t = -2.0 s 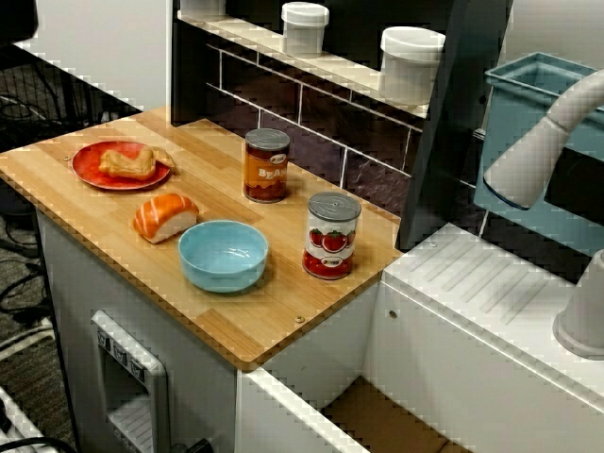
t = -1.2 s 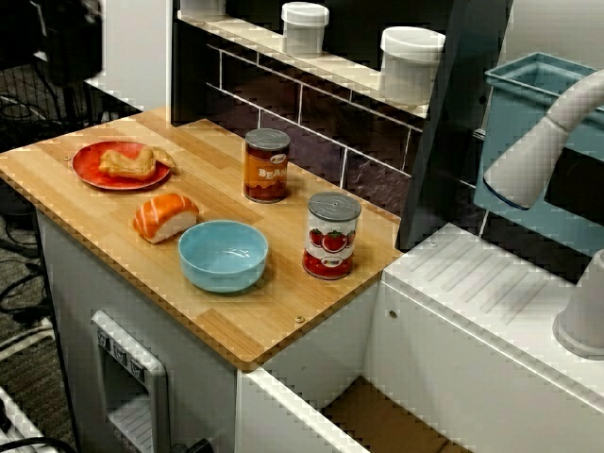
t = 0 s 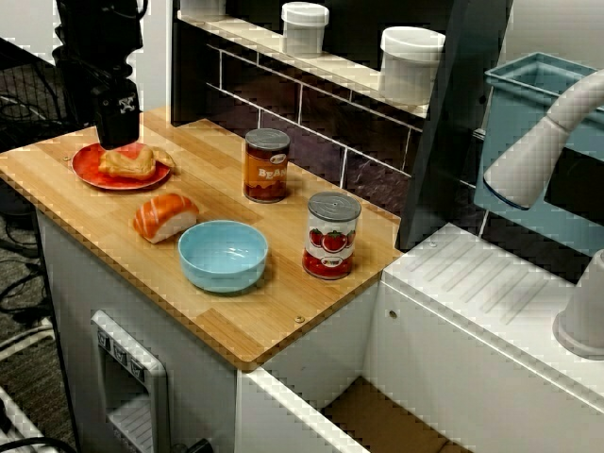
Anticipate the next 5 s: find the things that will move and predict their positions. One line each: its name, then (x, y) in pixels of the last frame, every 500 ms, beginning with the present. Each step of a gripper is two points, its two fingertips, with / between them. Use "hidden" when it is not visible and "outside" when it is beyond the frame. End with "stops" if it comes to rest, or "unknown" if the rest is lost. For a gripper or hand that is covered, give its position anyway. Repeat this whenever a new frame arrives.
salmon sushi: (166, 217) (166, 217) (166, 217) (166, 217) (166, 217) (166, 217) (166, 217) (164, 217) (163, 216) (162, 191) (176, 167)
black robot gripper: (84, 121)/(120, 143) (92, 128)/(126, 154) (104, 139)/(139, 166) (109, 143)/(145, 171) (120, 159)/(156, 187) (133, 177)/(170, 206) (143, 193)/(180, 221) (149, 203)/(183, 228) (156, 212)/(186, 235) (154, 186)/(185, 209) (165, 163)/(199, 186)

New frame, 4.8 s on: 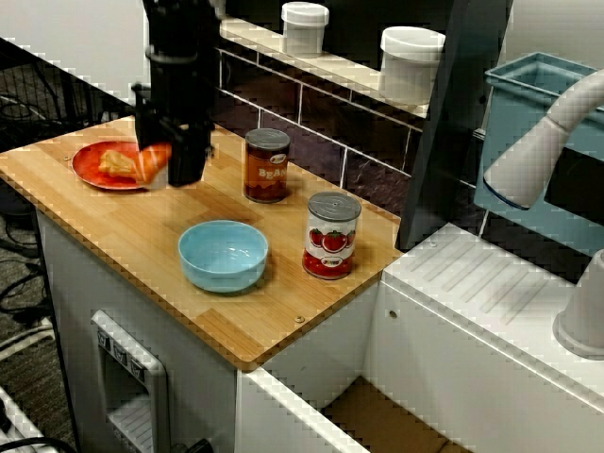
salmon sushi: (164, 163) (193, 172) (220, 194) (210, 231) (200, 236) (204, 226) (214, 231) (222, 241) (231, 251) (235, 256) (237, 257)
light blue bowl: (223, 256) (223, 256) (223, 256) (223, 256) (228, 261) (233, 264) stops
black robot gripper: (154, 160)/(186, 181) (183, 168)/(218, 194) (210, 192)/(246, 220) (201, 228)/(236, 256) (191, 231)/(225, 260) (194, 219)/(227, 248) (201, 220)/(237, 250) (207, 225)/(247, 256) (213, 230)/(257, 262) (218, 221)/(264, 253) (223, 202)/(268, 234)

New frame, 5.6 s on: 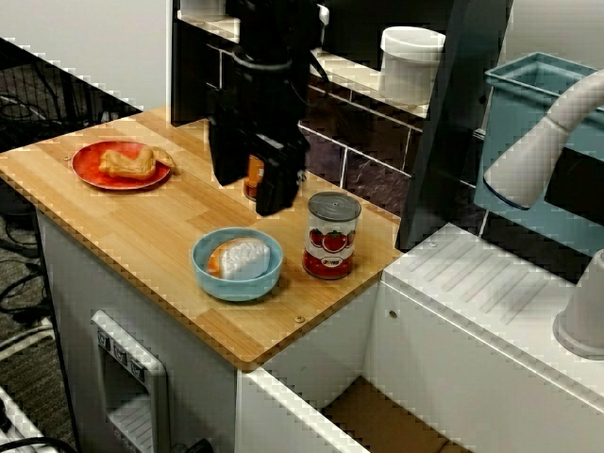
tomato can: (331, 235) (331, 235) (331, 235) (331, 235) (331, 235) (327, 235) (319, 235) (312, 234) (297, 229) (269, 215) (240, 203)
black robot gripper: (229, 180)/(274, 210) (273, 204)/(306, 240) (298, 219)/(329, 260) (327, 237)/(349, 278) (358, 243)/(372, 284) (368, 237)/(379, 276) (363, 237)/(371, 273) (357, 236)/(364, 269) (343, 230)/(348, 260) (315, 213)/(319, 241) (283, 197)/(287, 222)

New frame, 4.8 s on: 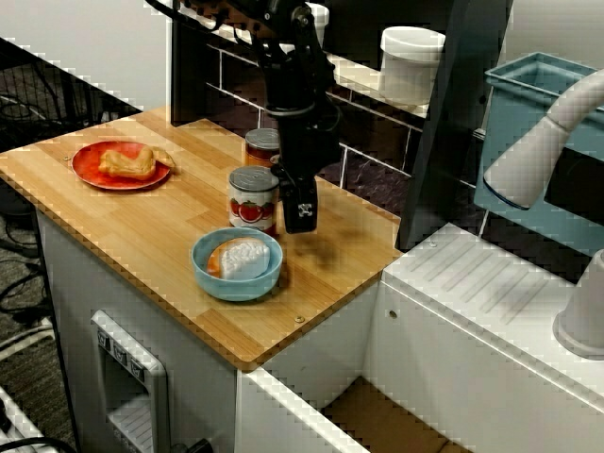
tomato can: (253, 207) (219, 199) (186, 191) (166, 187) stops
black robot gripper: (298, 204)/(301, 230) (261, 187)/(265, 210) (223, 170)/(228, 190) (201, 155)/(207, 174) (202, 148)/(209, 167) (186, 135)/(190, 154) (171, 123)/(171, 141) (151, 115)/(149, 133) (111, 127)/(111, 147) (101, 144)/(101, 164) (111, 163)/(110, 184)

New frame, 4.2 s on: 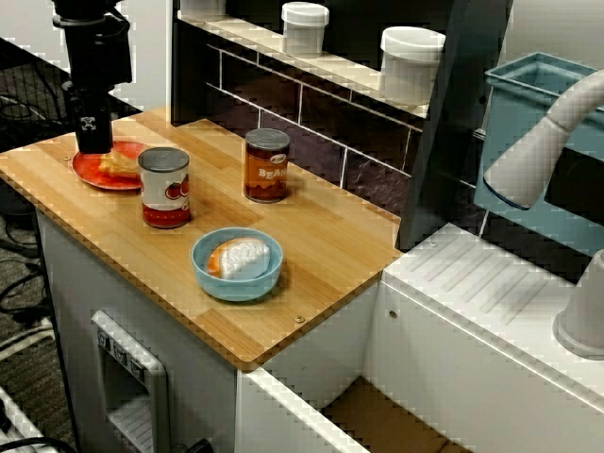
tomato can: (165, 187) (165, 187) (165, 187) (174, 186) (216, 180) (227, 176) stops
black robot gripper: (95, 132)/(95, 152) (105, 152)/(104, 172) (115, 171)/(114, 192) (131, 189)/(131, 210) (174, 200)/(182, 215) (187, 199)/(196, 214) (171, 196)/(180, 212) (130, 177)/(147, 197) (98, 154)/(116, 177) (103, 143)/(113, 165) (107, 141)/(116, 162)

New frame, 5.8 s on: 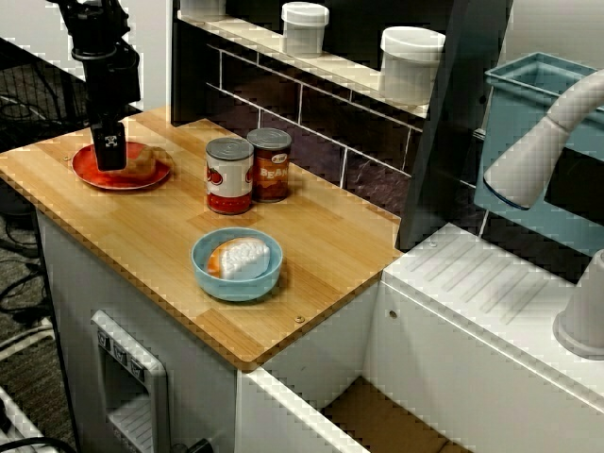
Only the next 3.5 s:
toy chicken wing: (135, 162) (135, 162) (136, 160) (138, 159) (137, 153) (142, 129) (160, 117) (183, 147)
black robot gripper: (106, 146)/(112, 169) (105, 154)/(112, 176) (107, 160)/(115, 179) (109, 165)/(118, 182) (107, 159)/(116, 174) (111, 133)/(119, 148) (126, 123)/(133, 138) (147, 149)/(153, 167)

